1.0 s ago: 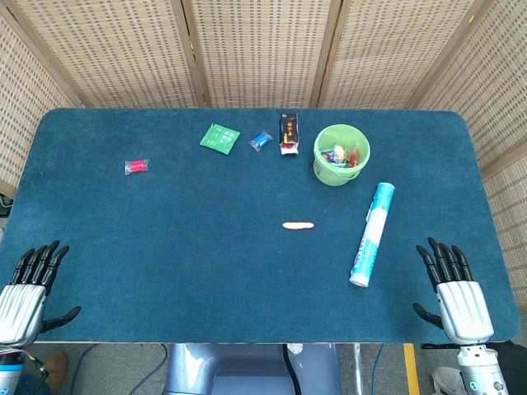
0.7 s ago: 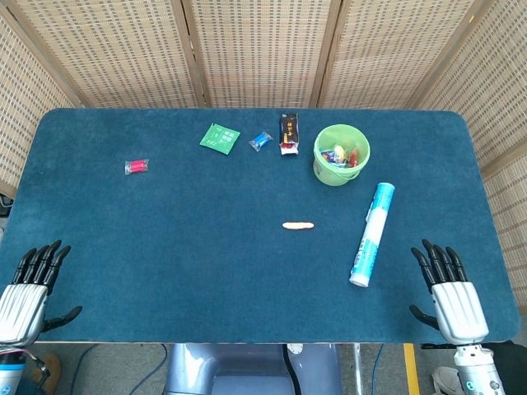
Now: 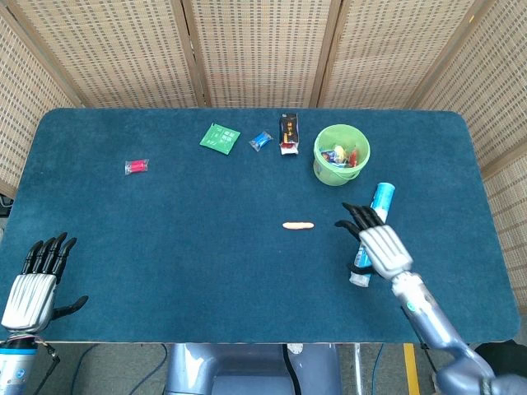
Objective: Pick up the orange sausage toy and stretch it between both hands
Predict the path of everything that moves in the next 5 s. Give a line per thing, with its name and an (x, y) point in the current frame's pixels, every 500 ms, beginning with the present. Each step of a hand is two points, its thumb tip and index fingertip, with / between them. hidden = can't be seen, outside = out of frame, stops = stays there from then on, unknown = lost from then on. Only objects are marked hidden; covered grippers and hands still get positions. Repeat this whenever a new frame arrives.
orange sausage toy: (298, 225) (298, 225) (298, 225) (298, 225) (298, 225) (301, 226) (291, 227) (266, 228) (233, 228) (224, 234) (227, 234)
left robot hand: (87, 297)/(76, 239) (86, 294)/(76, 236) (88, 295)/(77, 236) (86, 294)/(75, 236) (87, 295)/(77, 238) (89, 295)/(79, 238) (91, 290)/(84, 233) (106, 267)/(110, 213) (149, 245)/(168, 210) (186, 243)/(203, 219) (205, 242)/(220, 223)
right robot hand: (348, 266)/(335, 224) (306, 236)/(299, 214) (301, 233)/(297, 218) (299, 230)/(296, 221) (300, 230)/(298, 222) (302, 230)/(301, 223) (294, 231)/(293, 224) (269, 232)/(268, 224) (237, 231)/(236, 224) (228, 236)/(226, 230) (231, 236)/(229, 230)

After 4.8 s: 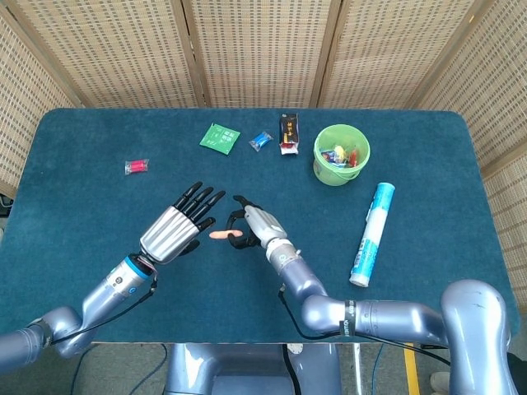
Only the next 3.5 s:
orange sausage toy: (226, 235) (228, 234) (229, 234) (230, 235) (232, 235) (234, 234) (236, 226) (226, 211)
left robot hand: (198, 242)/(214, 221) (215, 242)/(228, 224) (225, 240)/(235, 227) (228, 239)/(234, 229) (228, 239)/(232, 231) (228, 237)/(232, 231) (220, 228)/(225, 220) (184, 201)/(187, 192)
right robot hand: (230, 236)/(228, 230) (233, 236)/(231, 230) (234, 235)/(233, 230) (235, 235)/(234, 230) (237, 235)/(236, 230) (242, 235)/(240, 228) (251, 231)/(249, 225) (269, 228)/(267, 221)

